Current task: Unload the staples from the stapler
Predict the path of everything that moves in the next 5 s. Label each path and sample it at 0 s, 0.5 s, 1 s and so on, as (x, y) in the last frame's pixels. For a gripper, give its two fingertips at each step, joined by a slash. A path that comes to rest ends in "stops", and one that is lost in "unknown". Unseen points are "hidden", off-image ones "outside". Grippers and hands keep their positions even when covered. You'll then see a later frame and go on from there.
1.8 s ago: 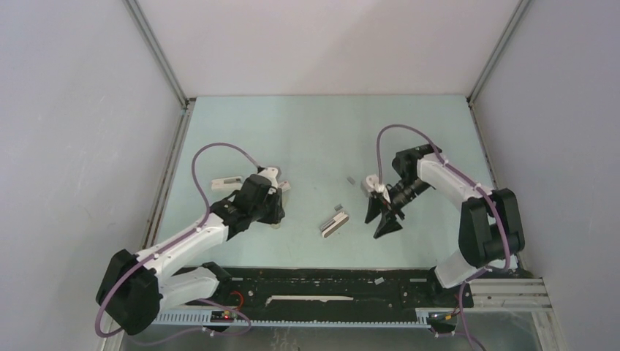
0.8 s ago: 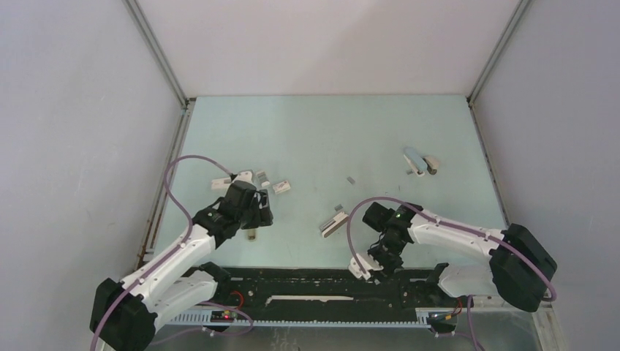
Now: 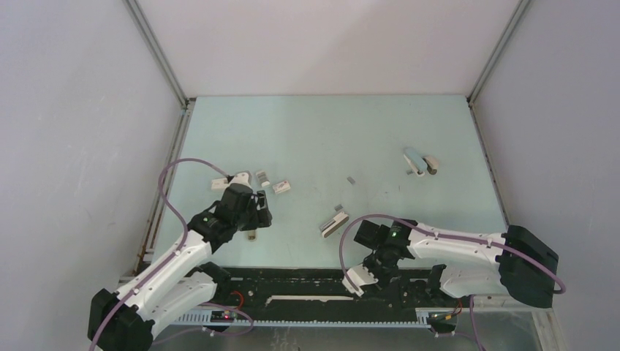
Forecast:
beige stapler cover: (252, 225) (252, 225) (252, 225) (252, 225) (252, 225) (253, 223) (254, 220) (262, 219) stops
robot's left gripper: (249, 219)/(270, 216) (248, 219)/(270, 216) (248, 219)/(270, 216) (249, 215)/(272, 213) (242, 213)/(267, 206) (244, 222)/(262, 217) (249, 215)/(257, 213) (260, 214)/(267, 213) (258, 210)/(272, 207) (263, 193)/(276, 188) (278, 207)/(290, 200)
robot's right gripper: (383, 286)/(373, 277) (381, 285)/(375, 279) (378, 282)/(377, 280) (359, 236)/(358, 234) (368, 203)/(368, 201) (368, 200)/(370, 197) (366, 198)/(372, 190) (348, 220)/(341, 202) (341, 226)/(330, 211) (336, 225)/(331, 218) (328, 224)/(324, 216)

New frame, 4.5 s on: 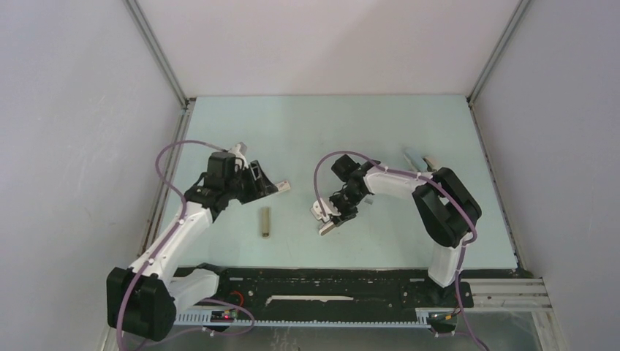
white stapler body with metal channel: (332, 223) (323, 221) (308, 205) (300, 197) (297, 197) (296, 198) (277, 196) (249, 192) (239, 196) (245, 204) (249, 207)
robot's left gripper: (264, 194)/(276, 189) (279, 207)/(291, 200) (286, 202)/(296, 195) (288, 201)/(297, 194) (291, 200)/(295, 196) (290, 202)/(294, 198) (274, 205)/(280, 202) (235, 195)/(243, 192) (236, 206)/(244, 203) (246, 217)/(254, 214) (239, 223)/(258, 215)
robot's right gripper: (336, 224)/(331, 218) (328, 223)/(324, 216) (310, 203)/(307, 195) (303, 197)/(300, 189) (303, 196)/(301, 187) (302, 200)/(297, 183) (304, 191)/(300, 171) (326, 200)/(324, 182) (337, 197)/(338, 181) (342, 194)/(344, 179) (344, 191)/(347, 176)

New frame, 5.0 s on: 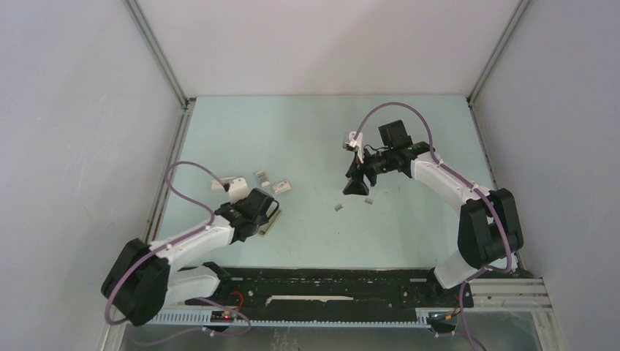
beige stapler cover: (269, 221) (269, 221) (269, 221) (269, 221) (269, 221) (269, 221) (273, 220) (292, 203) (301, 176) (301, 162) (302, 160)
robot's left gripper: (239, 222)/(257, 215) (250, 203)/(274, 197) (262, 216)/(286, 215) (259, 214)/(282, 213) (259, 218)/(281, 219) (261, 219)/(281, 221) (269, 223)/(275, 224) (293, 205)/(300, 205) (303, 175)/(307, 173) (303, 162)/(305, 161) (304, 161)/(306, 160)
robot's right gripper: (344, 191)/(347, 176) (342, 196)/(343, 181) (341, 202)/(341, 187) (342, 203)/(341, 188) (342, 203)/(341, 188) (342, 203)/(341, 188) (342, 203)/(341, 188) (334, 198)/(332, 187) (319, 183)/(318, 179) (311, 179)/(308, 177) (307, 178)/(304, 178)

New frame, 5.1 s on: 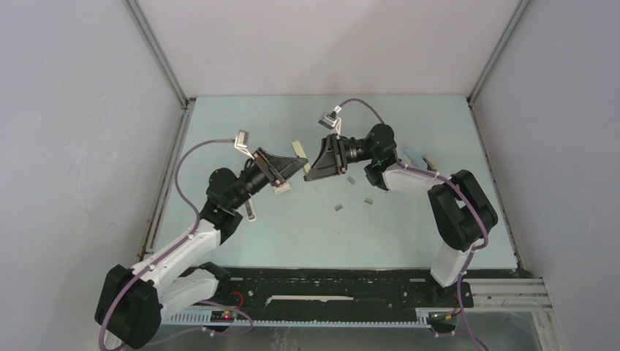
beige stapler cover: (302, 159) (302, 159) (308, 169) (312, 171) (314, 173) (316, 173) (319, 175) (322, 177) (312, 182) (288, 192) (275, 196)
white stapler body with metal channel: (249, 208) (249, 208) (249, 208) (249, 208) (251, 208) (258, 208) (270, 210) (281, 211) stops
robot's left gripper: (305, 161)/(306, 160) (293, 164)/(300, 161) (250, 187)/(255, 183) (236, 215)/(249, 204) (243, 211)/(250, 205) (264, 213)/(267, 207) (280, 216)/(285, 209) (277, 215)/(286, 201) (246, 206)/(267, 192) (210, 201)/(235, 186) (204, 203)/(227, 187)
robot's right gripper: (306, 177)/(303, 177) (306, 177)/(304, 177) (311, 185)/(312, 184) (317, 188)/(318, 186) (318, 188)/(319, 186) (321, 188)/(322, 186) (325, 190)/(326, 187) (326, 193)/(327, 190) (319, 199)/(320, 194) (300, 205)/(301, 199) (289, 205)/(292, 198)

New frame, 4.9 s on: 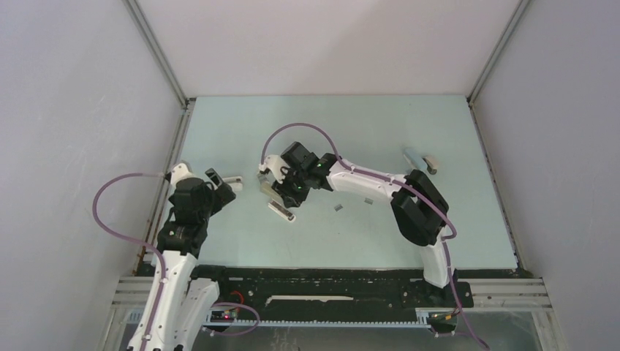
beige stapler cover: (274, 195) (278, 204) (282, 205) (282, 206) (281, 206) (279, 207) (279, 207) (278, 206) (277, 206) (273, 205) (269, 204)
white stapler body with metal channel: (282, 211) (282, 211) (282, 211) (280, 211) (279, 210) (278, 210) (278, 210) (278, 210) (277, 209) (274, 208) (269, 206)
robot's left gripper: (204, 203)/(228, 187) (220, 205)/(239, 189) (234, 205)/(251, 188) (241, 207)/(256, 190) (248, 205)/(263, 190) (259, 205)/(271, 192) (262, 203)/(271, 193) (263, 203)/(270, 194) (263, 203)/(270, 194) (257, 206)/(267, 195) (227, 212)/(240, 195)
robot's right gripper: (288, 204)/(291, 198) (291, 215)/(295, 210) (293, 218)/(298, 212) (290, 218)/(295, 212) (290, 219)/(295, 213) (290, 218)/(294, 213) (290, 219)/(294, 213) (288, 220)/(294, 212) (285, 216)/(292, 208) (285, 215)/(289, 209) (274, 213)/(279, 207)

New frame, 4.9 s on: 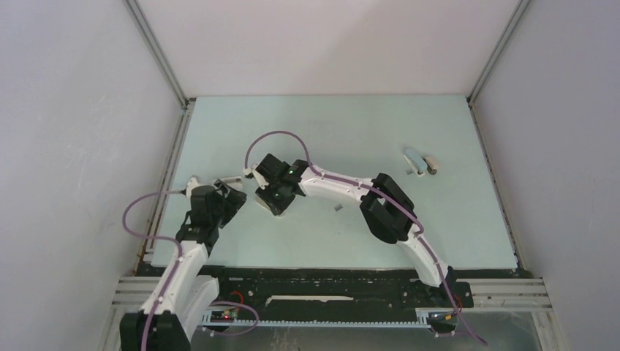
small white tray of staples: hidden hidden hidden (263, 178) (263, 178) (263, 178) (263, 178) (263, 178) (265, 179) (272, 180) (276, 181)
robot's left gripper: (230, 210)/(243, 194) (224, 218)/(237, 201) (220, 204)/(238, 187) (243, 175)/(261, 165) (253, 176)/(273, 174) (253, 167)/(270, 160) (259, 177)/(271, 171) (264, 173)/(271, 170) (267, 176)/(270, 174) (277, 178)/(277, 178) (292, 182)/(292, 182)
robot's right gripper: (276, 213)/(280, 207) (271, 215)/(278, 206) (275, 201)/(284, 188) (326, 195)/(329, 183) (341, 191)/(342, 179) (343, 189)/(344, 177) (343, 187)/(344, 176) (343, 187)/(344, 176) (345, 185)/(346, 175) (347, 184)/(348, 173) (350, 181)/(351, 171)

